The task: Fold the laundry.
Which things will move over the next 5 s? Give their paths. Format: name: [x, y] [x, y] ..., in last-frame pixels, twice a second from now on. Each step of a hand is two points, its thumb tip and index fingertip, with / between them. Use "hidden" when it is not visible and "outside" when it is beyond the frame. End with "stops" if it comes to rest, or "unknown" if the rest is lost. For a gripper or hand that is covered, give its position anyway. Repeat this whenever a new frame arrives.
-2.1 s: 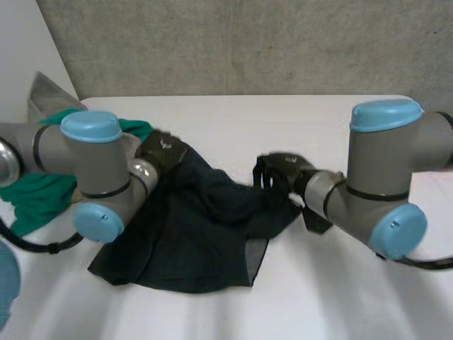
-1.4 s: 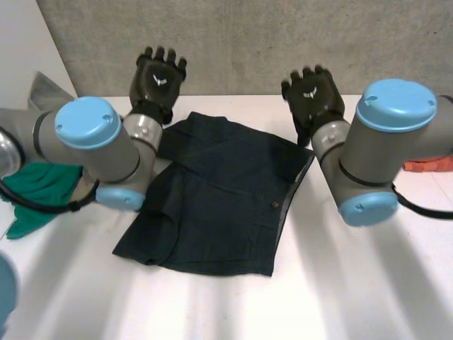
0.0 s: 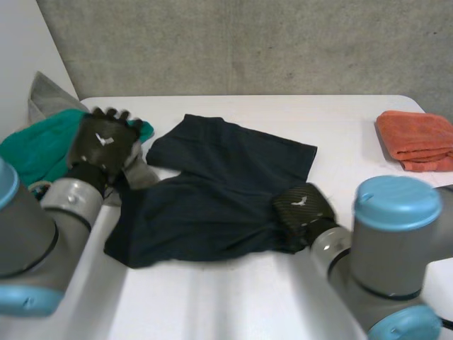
black shorts: [211, 193] [226, 197] [240, 202] [252, 207] [261, 213] [267, 185] [266, 189] [263, 189] [259, 187] [256, 187] [253, 195]
left robot hand: [126, 187]/[139, 120] [150, 218]/[161, 172] [173, 248]/[182, 224] [189, 232]/[197, 213] [200, 183]/[206, 161] [207, 141]/[214, 115] [193, 160]/[207, 102] [183, 169]/[197, 102] [174, 175]/[186, 105] [170, 179]/[182, 109] [189, 177]/[202, 117]
right robot hand: [285, 227]/[275, 207] [305, 223]/[296, 205] [326, 220]/[317, 203] [337, 215]/[327, 199] [342, 209]/[332, 194] [346, 170]/[335, 148] [361, 198]/[347, 148] [315, 209]/[301, 168] [255, 217]/[241, 193] [213, 220]/[199, 207] [244, 207]/[225, 178]

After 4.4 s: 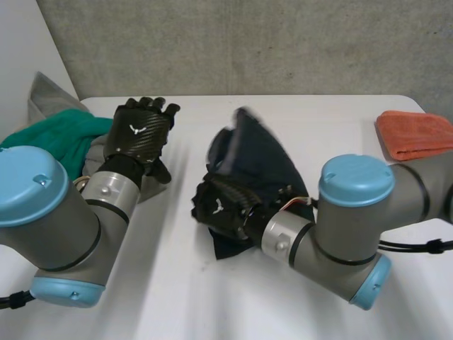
black shorts: [256, 186] [253, 193] [250, 201] [251, 199] [267, 159] [282, 119] [347, 61] [393, 100] [420, 123] stops
left robot hand: [166, 180]/[178, 107] [185, 178]/[198, 116] [204, 175]/[218, 124] [219, 173]/[235, 128] [216, 170]/[240, 112] [213, 166]/[245, 96] [211, 157]/[252, 83] [222, 165]/[265, 90] [243, 178]/[293, 101] [235, 157]/[280, 73] [90, 160]/[111, 110]
right robot hand: [207, 222]/[193, 212] [238, 210]/[220, 183] [268, 197]/[246, 154] [295, 180]/[270, 126] [302, 146]/[284, 104] [310, 112]/[298, 81] [382, 53]/[369, 27] outside outside outside [294, 227]/[258, 169]

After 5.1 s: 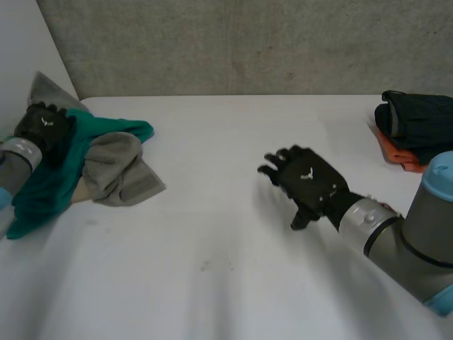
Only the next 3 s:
green towel: [58, 161] [177, 156] [220, 150] [152, 143] [84, 137] [76, 100] [103, 53]
grey towel: [93, 147] [188, 160] [224, 162] [172, 147] [121, 133] [104, 127] [108, 126]
tan shorts: [57, 159] [69, 147] [76, 144] [76, 152] [76, 161] stops
left robot hand: [58, 161]/[73, 119] [174, 142]/[188, 110] [216, 129]/[229, 104] [145, 124]/[156, 100] [75, 119]/[84, 97] outside outside
right robot hand: [294, 227]/[258, 169] [320, 223]/[291, 164] [335, 221]/[311, 161] [335, 222]/[310, 163] [335, 223]/[310, 166] [343, 216]/[319, 157] [352, 205]/[332, 144]

